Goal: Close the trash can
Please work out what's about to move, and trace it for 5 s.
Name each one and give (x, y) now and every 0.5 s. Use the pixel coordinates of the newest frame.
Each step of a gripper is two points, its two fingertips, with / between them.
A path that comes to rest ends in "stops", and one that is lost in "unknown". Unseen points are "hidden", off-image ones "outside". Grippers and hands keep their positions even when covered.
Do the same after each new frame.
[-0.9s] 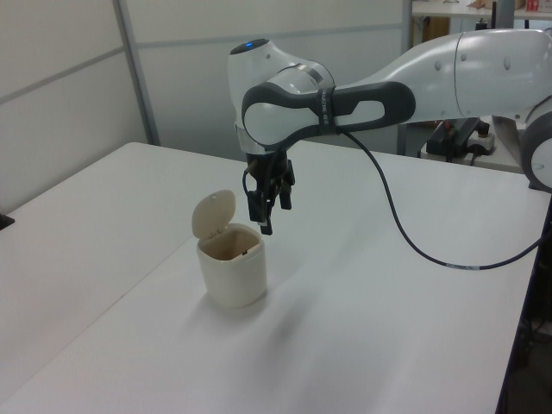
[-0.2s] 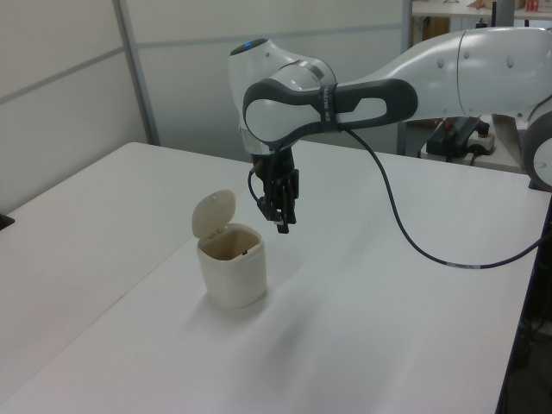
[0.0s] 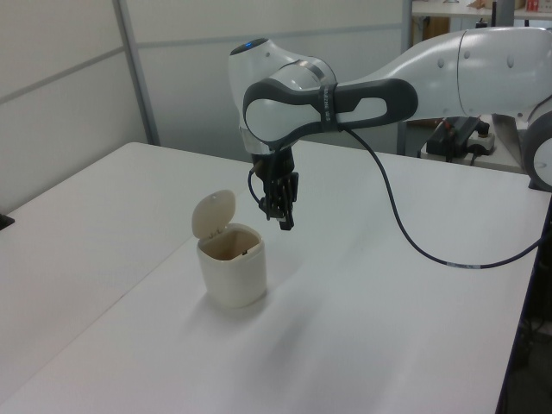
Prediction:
white trash can lid: (214, 214) (214, 214) (214, 214) (215, 215) (218, 218) (224, 230) (229, 240) stops
gripper: (289, 226)/(287, 230) (263, 207)/(263, 207) (211, 185)/(211, 185) (198, 189)/(198, 190) (210, 207)/(210, 208) (231, 223)/(231, 224) (240, 242)/(239, 242) (242, 248)/(242, 248) (241, 242)/(240, 243) (255, 218)/(248, 224) (274, 210)/(257, 229)

